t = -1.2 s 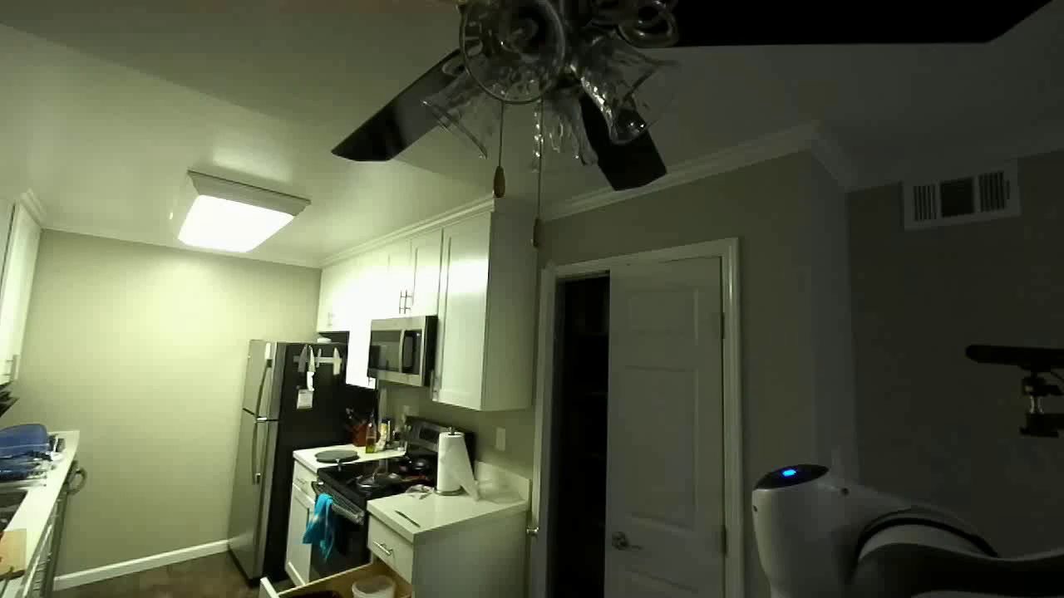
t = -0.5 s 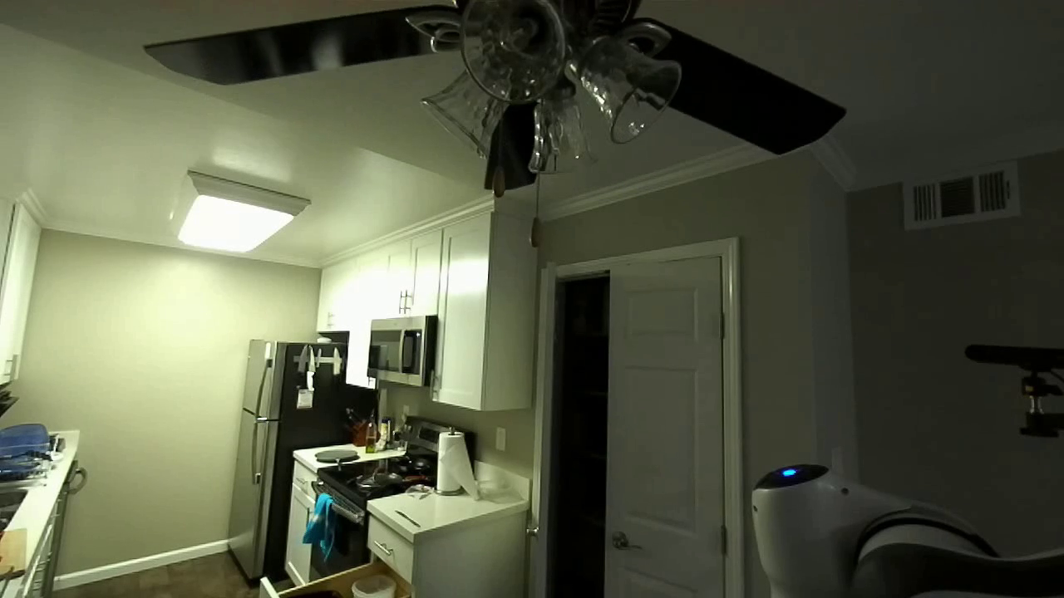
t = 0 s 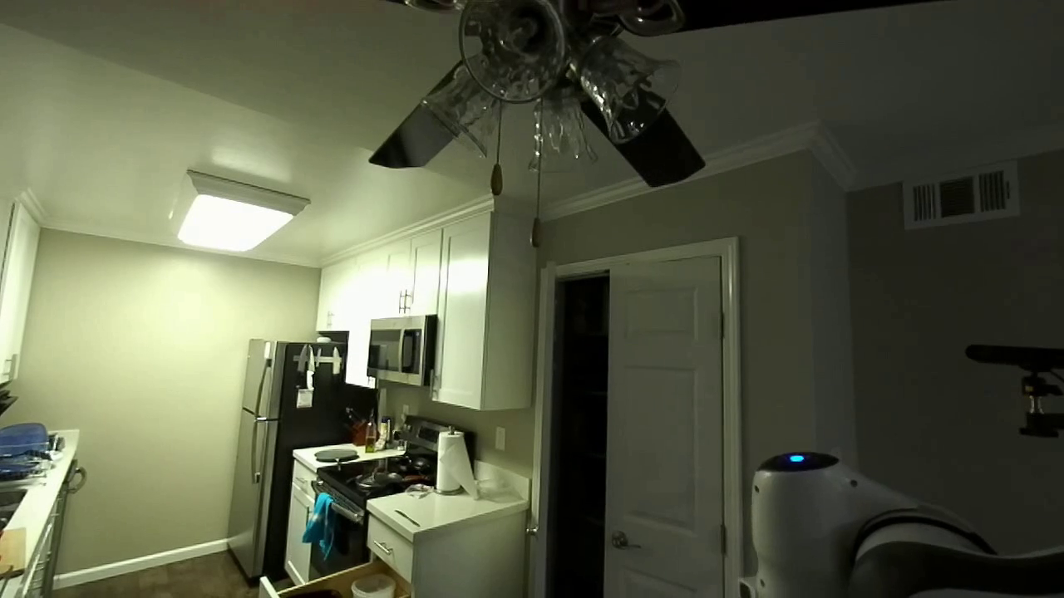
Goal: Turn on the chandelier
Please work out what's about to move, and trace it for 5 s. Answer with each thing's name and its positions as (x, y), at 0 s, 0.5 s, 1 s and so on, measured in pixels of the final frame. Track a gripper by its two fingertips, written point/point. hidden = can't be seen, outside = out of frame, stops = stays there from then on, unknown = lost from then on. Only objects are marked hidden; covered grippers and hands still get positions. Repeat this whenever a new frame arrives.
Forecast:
gripper: outside outside (498, 517)/(441, 543) (442, 447)/(378, 455) (429, 453)/(363, 461) (436, 401)/(375, 402) (474, 357)/(421, 355) (510, 316)/(460, 309) (537, 289)/(490, 278) (550, 259)/(503, 243) (560, 236)/(513, 219)

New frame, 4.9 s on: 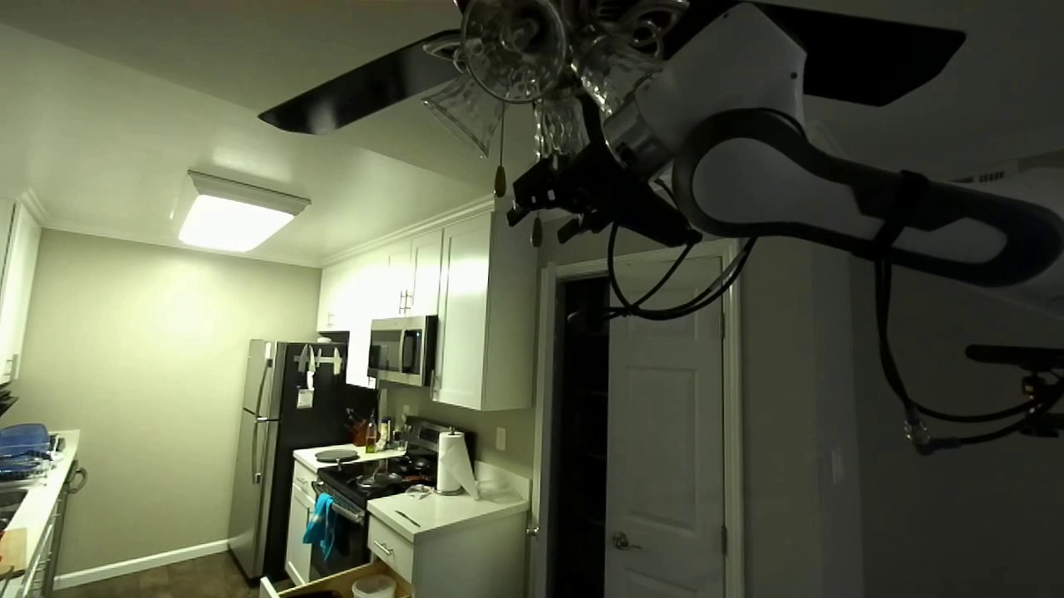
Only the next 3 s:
gripper: (558, 238)/(512, 221) (552, 232)/(522, 223) (542, 229)/(534, 227) (553, 241)/(544, 239) (561, 253)/(546, 251) (571, 279)/(533, 277) (580, 300)/(531, 300)

